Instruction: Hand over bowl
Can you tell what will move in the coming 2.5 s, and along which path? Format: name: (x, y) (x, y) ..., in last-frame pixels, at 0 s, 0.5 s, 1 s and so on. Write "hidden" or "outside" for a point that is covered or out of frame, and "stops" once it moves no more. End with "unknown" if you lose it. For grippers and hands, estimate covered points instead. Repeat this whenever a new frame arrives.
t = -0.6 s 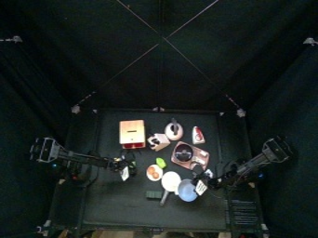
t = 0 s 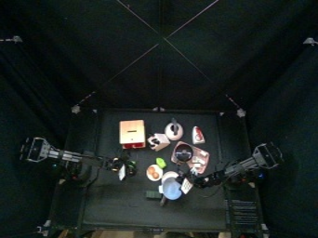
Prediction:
light blue bowl: (171, 189) (164, 184) (161, 182) stops
robot's left gripper: (137, 172) (143, 169) (152, 172) (156, 175) stops
robot's right gripper: (178, 180) (169, 176) stops

